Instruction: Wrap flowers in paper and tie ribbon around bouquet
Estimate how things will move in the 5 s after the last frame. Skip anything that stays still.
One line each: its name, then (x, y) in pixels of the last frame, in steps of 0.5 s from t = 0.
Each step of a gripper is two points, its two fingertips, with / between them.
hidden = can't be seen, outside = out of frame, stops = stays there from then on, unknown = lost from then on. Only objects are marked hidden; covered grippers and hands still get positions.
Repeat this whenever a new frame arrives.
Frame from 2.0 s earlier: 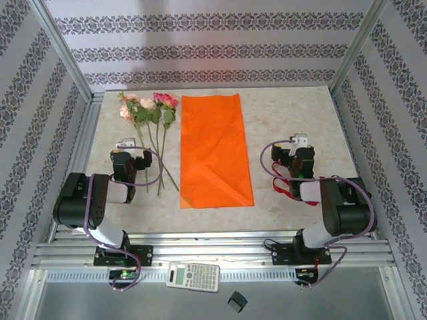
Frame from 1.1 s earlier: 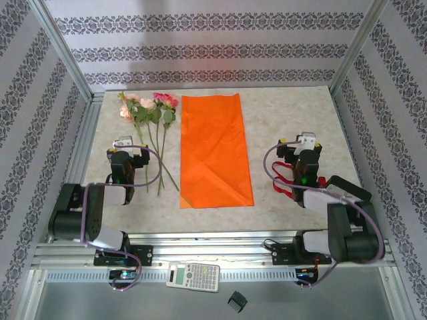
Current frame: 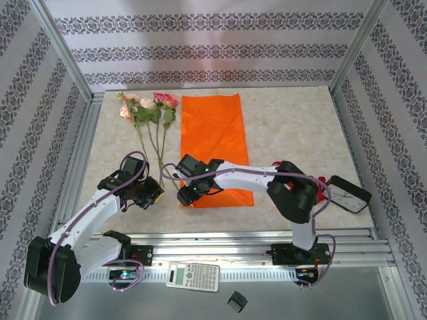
orange wrapping paper: (214, 153) (214, 153) (212, 151) (226, 143) (246, 137) (250, 144) (250, 146) (246, 144) (245, 144) (244, 144) (252, 143)
robot's left gripper: (160, 195)/(162, 194) (161, 195)/(162, 194) (197, 177)/(197, 177) (213, 165)/(213, 165) (204, 148)/(204, 148) (211, 152)/(211, 152) (212, 170)/(212, 170) (200, 163)/(200, 163) (200, 163)/(205, 158) (190, 147)/(192, 145) (199, 150)/(200, 148)
robot's right gripper: (184, 200)/(193, 193) (190, 197)/(190, 197) (230, 161)/(231, 161) (280, 171)/(281, 171) (283, 198)/(283, 198) (260, 200)/(272, 204) (256, 178)/(264, 181) (237, 200)/(241, 201) (249, 201)/(254, 203) (237, 180)/(245, 183) (250, 181)/(257, 184)

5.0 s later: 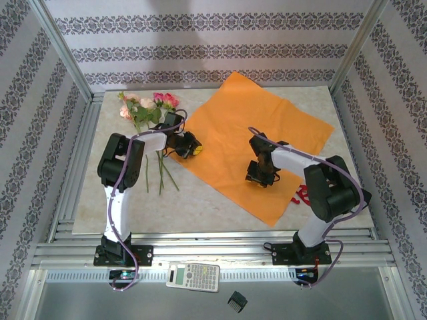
orange wrapping paper: (252, 143) (242, 147) (242, 147) (244, 148) (244, 148) (244, 148) (244, 148) (244, 148) (244, 148) (241, 149) (238, 149)
large pink-red rose: (165, 132) (165, 132) (165, 132) (163, 132) (163, 132) (161, 128) (178, 114) (214, 105) (236, 117) (229, 118) (222, 119)
robot's left gripper: (199, 150)/(200, 148) (185, 149)/(188, 144) (164, 127)/(167, 125) (160, 137)/(166, 135) (160, 131)/(165, 130) (162, 131)/(163, 131) (159, 107)/(159, 107) (230, 102)/(230, 102) (233, 109)/(242, 102) (220, 139)/(220, 139) (199, 152)/(199, 152)
robot's right gripper: (250, 181)/(257, 184) (242, 189)/(249, 191) (249, 187)/(256, 189) (267, 196)/(272, 198) (268, 196)/(273, 197) (266, 196)/(271, 197) (261, 189)/(266, 190) (259, 182)/(265, 184) (265, 188)/(272, 192) (260, 190)/(267, 193) (251, 197)/(257, 199)

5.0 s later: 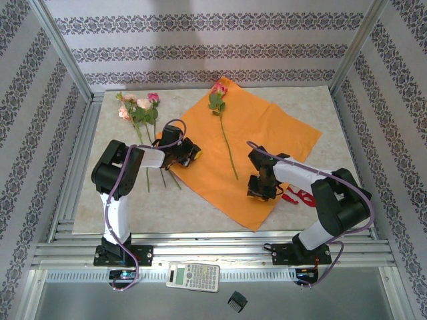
orange wrapping paper: (238, 149) (231, 153) stops
small magenta rose: (155, 131) (155, 131) (155, 131) (155, 131) (155, 130) (155, 128) (151, 122) (140, 100) (187, 101) (231, 118) (234, 124)
robot's left gripper: (200, 152)/(200, 152) (188, 140)/(192, 134) (144, 127)/(149, 124) (151, 122)/(156, 119) (153, 129)/(159, 127) (154, 130)/(156, 129) (151, 123)/(152, 123) (131, 98)/(131, 98) (198, 93)/(198, 93) (229, 116)/(229, 116) (213, 112)/(221, 109)
robot's right gripper: (252, 196)/(258, 199) (243, 202)/(249, 204) (246, 197)/(253, 199) (249, 196)/(256, 198) (250, 195)/(256, 198) (250, 196)/(257, 198) (249, 194)/(256, 196) (249, 194)/(255, 196) (259, 186)/(265, 189) (265, 185)/(272, 188) (265, 189)/(272, 193)

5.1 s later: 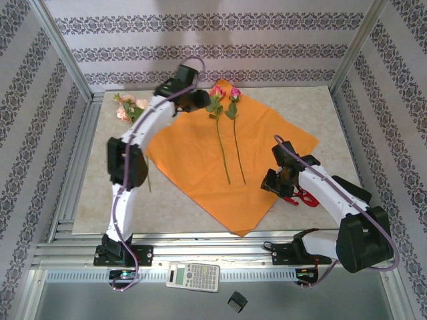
cream rose: (149, 135) (149, 135) (149, 135) (151, 129) (177, 122) (209, 114) (227, 113) (230, 116) (231, 119) stops
robot's left gripper: (197, 105)/(206, 102) (140, 125)/(149, 122) (143, 132)/(150, 131) (149, 128)/(149, 128) (128, 98)/(128, 98) (191, 87)/(191, 87) (225, 110)/(225, 110) (226, 106)/(229, 105) (201, 92)/(209, 90) (130, 132)/(140, 129) (136, 140)/(144, 139)
robot's right gripper: (265, 189)/(272, 193) (256, 188)/(264, 191) (256, 188)/(264, 191) (257, 189)/(265, 192) (256, 190)/(265, 193) (257, 186)/(265, 190) (264, 187)/(272, 191) (267, 193)/(276, 197) (267, 193)/(276, 198) (261, 187)/(270, 191) (259, 185)/(268, 189)

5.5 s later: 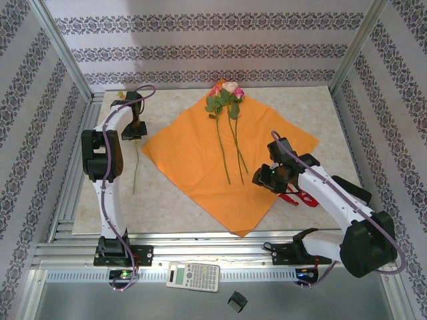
orange wrapping paper: (230, 155) (230, 155) (230, 155) (230, 155) (230, 155) (219, 159) (206, 162) (207, 162) (210, 161) (211, 160) (211, 157)
large pink-red rose: (218, 123) (218, 123) (218, 123) (218, 123) (218, 123) (207, 125) (195, 128) (195, 128) (198, 127) stops
small magenta rose: (236, 125) (236, 125) (236, 125) (236, 125) (236, 125) (228, 129) (216, 131) (216, 131) (219, 130) stops
cream rose: (232, 119) (232, 119) (232, 119) (232, 119) (232, 119) (222, 120) (210, 123) (211, 122) (213, 121) stops
peach multi-bloom flower: (133, 130) (135, 92) (216, 109) (231, 115) (230, 117) (221, 118) (209, 121) (209, 121) stops
robot's left gripper: (134, 139)/(134, 139) (141, 104)/(141, 104) (219, 116)/(219, 116) (222, 117)/(231, 113) (200, 140)/(204, 137) (176, 157)/(179, 154) (163, 159)/(166, 155) (185, 166)/(187, 164) (196, 177)/(197, 176) stops
robot's right gripper: (256, 183)/(264, 187) (247, 153)/(254, 157) (260, 149)/(267, 153) (264, 158)/(274, 163) (260, 162)/(268, 168) (240, 166)/(247, 170) (225, 169)/(233, 173) (239, 177)/(248, 182) (232, 213)/(242, 218) (235, 216)/(244, 221) (233, 210)/(233, 211)

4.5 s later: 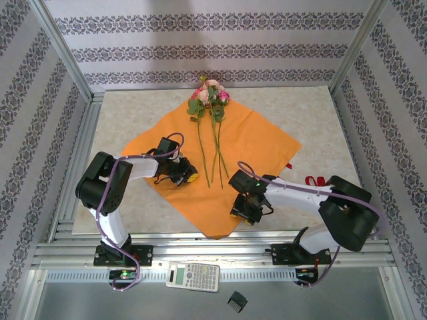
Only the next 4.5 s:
orange wrapping paper: (211, 160) (211, 157) (211, 149) stops
robot's left gripper: (196, 176)/(197, 175) (196, 176)/(197, 175) (185, 161)/(192, 155) (178, 180)/(186, 178) (179, 179)/(190, 185) (163, 178)/(174, 177) (168, 194)/(177, 187) (175, 191)/(183, 186) (177, 187)/(183, 183) (179, 186)/(180, 185)
robot's right gripper: (235, 216)/(244, 221) (233, 210)/(233, 210) (234, 198)/(234, 198) (234, 190)/(234, 190) (234, 186)/(235, 186) (239, 182)/(239, 182) (241, 181)/(241, 181) (240, 180)/(240, 180) (238, 177)/(238, 177) (238, 166)/(244, 177)

